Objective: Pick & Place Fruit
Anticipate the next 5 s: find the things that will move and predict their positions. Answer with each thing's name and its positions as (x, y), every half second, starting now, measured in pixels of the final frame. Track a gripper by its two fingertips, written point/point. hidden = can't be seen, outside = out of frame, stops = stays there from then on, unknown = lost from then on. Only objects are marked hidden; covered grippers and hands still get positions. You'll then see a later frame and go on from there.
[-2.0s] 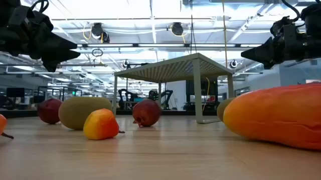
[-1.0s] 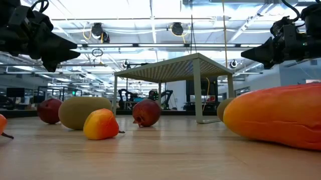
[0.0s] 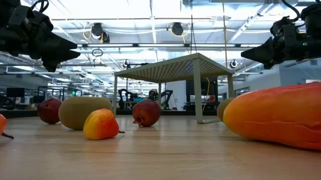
robot's left gripper: (80, 54)/(76, 46) (80, 54)/(76, 46) (80, 54)/(76, 46) (80, 50)/(77, 42) (81, 47)/(77, 39) stops
robot's right gripper: (242, 58)/(242, 58) (242, 58)/(242, 58) (241, 55)/(241, 55) (241, 42)/(241, 42) (245, 25)/(245, 25) (248, 18)/(248, 18) (255, 10)/(255, 10) (285, 20)/(285, 20) outside outside outside

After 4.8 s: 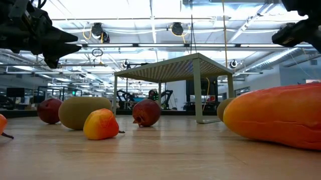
blue and gray collapsible bowl: hidden hidden hidden hidden hidden hidden hidden hidden (293, 1) (269, 2) (257, 5)
robot's left gripper: (81, 47)/(77, 39) (81, 47)/(77, 39) (81, 47)/(77, 39) (81, 47)/(77, 39) (81, 47)/(77, 39) (81, 46)/(77, 37) (81, 37)/(78, 27) (81, 38)/(78, 27) (81, 39)/(78, 26) (81, 34)/(77, 21) (80, 28)/(76, 14)
robot's right gripper: outside outside outside outside outside outside outside outside outside outside (273, 3)/(273, 4)

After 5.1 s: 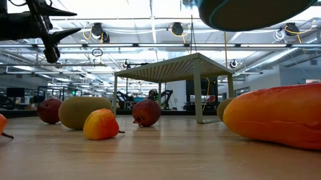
blue and gray collapsible bowl: (256, 6) (250, 7) (240, 9) (230, 10) (234, 10) (237, 8) (238, 9) (234, 9) (222, 9) (215, 10) (212, 10)
robot's left gripper: (80, 28)/(76, 14) (81, 29)/(77, 15) (81, 14)/(77, 0) (102, 6)/outside (116, 5)/outside (121, 15)/(125, 1) (119, 16)/(127, 1) (123, 5)/outside (129, 3)/outside (143, 3)/outside (158, 1)/outside
robot's right gripper: (270, 5)/(270, 6) (267, 6)/(267, 6) (261, 10)/(261, 10) (253, 14)/(253, 14) (253, 14)/(254, 14) (253, 14)/(253, 14) (251, 16)/(251, 16) (249, 17)/(250, 17) (242, 16)/(242, 16) (234, 19)/(234, 20) (230, 20)/(231, 20)

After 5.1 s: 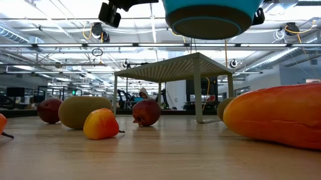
blue and gray collapsible bowl: (212, 10) (209, 10) (208, 10) (208, 9) (205, 12) (198, 18) (176, 13) (150, 13) (141, 12) (137, 11) (136, 12)
robot's left gripper: (158, 0)/outside (160, 3)/outside outside outside (159, 1)/outside (152, 7)/(154, 3) (131, 3)/outside (111, 3)/outside (101, 5)/(103, 2) (103, 1)/outside (105, 4)/(106, 2)
robot's right gripper: (230, 20)/(231, 20) (227, 18)/(227, 18) (227, 19)/(227, 19) (227, 16)/(228, 19) (228, 13)/(230, 21) (230, 9)/(233, 18) outside/(236, 8) outside/(246, 3) (246, 1)/(246, 2) (244, 3)/(244, 3) (243, 5)/(243, 5)

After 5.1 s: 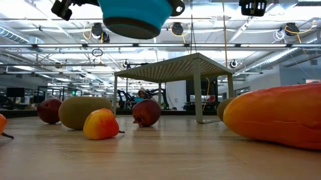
blue and gray collapsible bowl: (136, 12) (142, 9) (148, 15) (155, 22) (158, 30) (157, 38) (155, 40) (153, 40) (153, 44) (154, 49) (152, 51)
robot's left gripper: (106, 5)/(107, 2) (111, 2)/(112, 0) (114, 5)/(115, 3) (128, 14)/(129, 12) (135, 27)/(136, 25) (134, 34)/(134, 32) (132, 36)/(133, 34) (130, 36)/(130, 34) (132, 43)/(133, 41) (131, 47)/(132, 45) (129, 49)/(130, 47)
robot's right gripper: (243, 5)/(243, 5) (240, 7)/(240, 7) (244, 5)/(244, 5) (258, 26)/(258, 26) (271, 29)/(271, 29) (276, 24)/(276, 24) (277, 26)/(277, 26) (280, 29)/(280, 29) (279, 29)/(279, 29) stops

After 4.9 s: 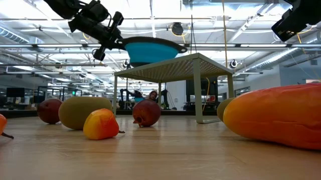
robot's left gripper: (129, 49)/(130, 47) (130, 48)/(131, 47) (132, 50)/(133, 49) (132, 51)/(133, 49) (131, 54)/(133, 50) (129, 57)/(134, 48) (127, 58)/(132, 48) (123, 53)/(128, 43) (115, 41)/(119, 30) (106, 28)/(109, 16) (99, 19)/(102, 7)

